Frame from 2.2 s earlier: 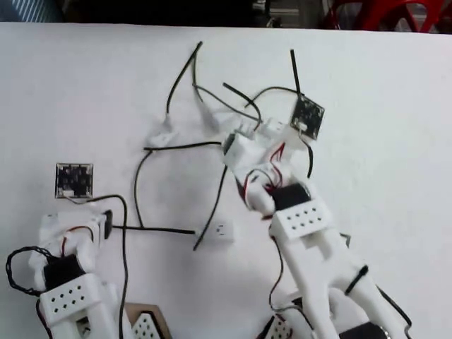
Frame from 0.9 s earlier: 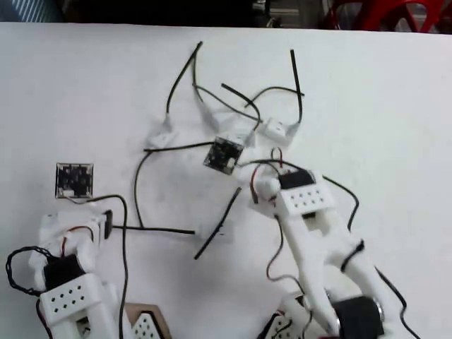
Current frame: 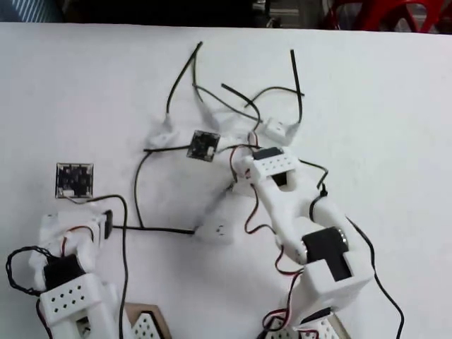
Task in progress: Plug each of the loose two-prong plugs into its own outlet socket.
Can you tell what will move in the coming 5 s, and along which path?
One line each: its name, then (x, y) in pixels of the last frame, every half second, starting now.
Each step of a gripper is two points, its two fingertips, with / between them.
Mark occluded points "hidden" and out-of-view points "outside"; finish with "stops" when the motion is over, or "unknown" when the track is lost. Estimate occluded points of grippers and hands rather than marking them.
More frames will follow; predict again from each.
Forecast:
white two-prong plug with black cord: (243, 179) (248, 184) (258, 210) (253, 215) (246, 219) (245, 218) (245, 216) (248, 198) (237, 177) (232, 168) (255, 157)
left gripper: (108, 227)/(101, 229) (108, 227)/(101, 229) (108, 227)/(101, 229) (108, 227)/(101, 229) (108, 227)/(101, 229) (108, 227)/(101, 229) (108, 227)/(101, 229) (108, 227)/(101, 229) (108, 227)/(101, 229) (115, 225)/(108, 226) (144, 239)/(138, 232)
right gripper: (237, 188)/(243, 172) (244, 192)/(251, 177) (255, 215)/(265, 201) (250, 220)/(261, 205) (244, 224)/(255, 210) (242, 223)/(249, 213) (242, 220)/(248, 212) (245, 202)/(251, 195) (234, 181)/(241, 175) (226, 170)/(237, 167) (248, 158)/(259, 158)

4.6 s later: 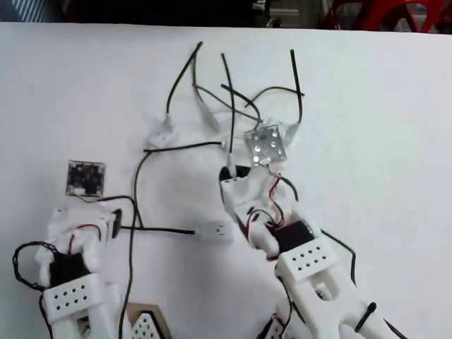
white two-prong plug with black cord: (232, 166) (261, 155) (290, 143) (315, 134) (316, 134) (317, 134) (319, 134) (319, 134) (319, 134) (308, 134) (265, 153)
white outlet socket with black cord: (215, 231) hidden hidden hidden (218, 230) (214, 217) (212, 208) (211, 207) (209, 204) stops
left gripper: (117, 225)/(109, 225) (151, 242)/(146, 233) (186, 260)/(182, 241) (216, 273)/(213, 243) (220, 255)/(216, 219) (209, 223)/(203, 191) (204, 209)/(195, 179) (213, 214)/(201, 187) (218, 213)/(202, 187) (218, 202)/(194, 176) (202, 183)/(168, 161)
right gripper: (225, 168)/(237, 166) (254, 155)/(265, 156) (283, 142)/(293, 145) (308, 132)/(318, 137) (308, 132)/(319, 137) (309, 131)/(320, 137) (311, 131)/(322, 138) (311, 131)/(322, 138) (311, 131)/(322, 138) (300, 131)/(311, 137) (258, 153)/(269, 154)

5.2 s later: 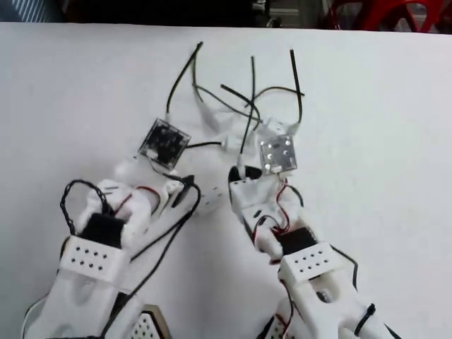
white two-prong plug with black cord: (241, 166) (221, 194) (208, 210) hidden hidden hidden hidden hidden hidden hidden hidden
white outlet socket with black cord: (208, 202) (208, 202) (208, 202) (208, 202) (208, 202) (208, 202) (208, 202) (208, 202) (210, 200) (212, 198) (225, 178)
left gripper: (193, 176)/(154, 155) (179, 159)/(136, 146) (203, 172)/(163, 150) (212, 193)/(176, 166) (189, 180)/(149, 160) (171, 174)/(129, 160) (154, 168)/(110, 161) (136, 162)/(92, 162) stops
right gripper: (234, 167)/(246, 166) (214, 196)/(226, 190) (202, 214)/(214, 207) (204, 211)/(215, 204) (211, 192)/(222, 187) (211, 188)/(223, 183) (210, 188)/(221, 183) (208, 188)/(220, 182) (211, 187)/(222, 181) (214, 186)/(225, 180) (229, 164)/(240, 162)

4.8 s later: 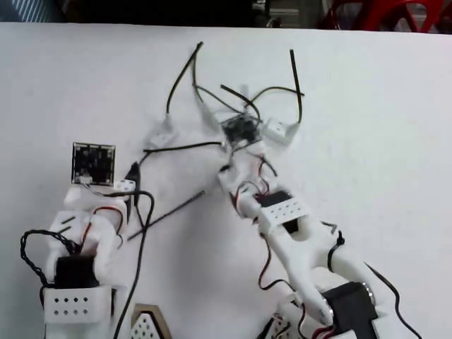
white outlet socket with black cord: (221, 183) (230, 171) stops
left gripper: (136, 162)/(92, 162) (136, 162)/(94, 162) (147, 164)/(109, 160) (145, 165)/(125, 161) (138, 160)/(130, 159) (140, 173)/(135, 172) (148, 199)/(142, 197) (154, 221)/(147, 218) (155, 230)/(148, 226) (155, 239)/(148, 235) (155, 244)/(148, 240)
right gripper: (224, 171)/(235, 168) (236, 154)/(248, 153) (246, 154)/(255, 154) (252, 157)/(259, 157) (255, 153)/(262, 153) (259, 167)/(267, 166) (264, 193)/(272, 193) (269, 215)/(276, 216) (269, 223)/(277, 223) (270, 231)/(278, 231) (270, 235)/(278, 235)

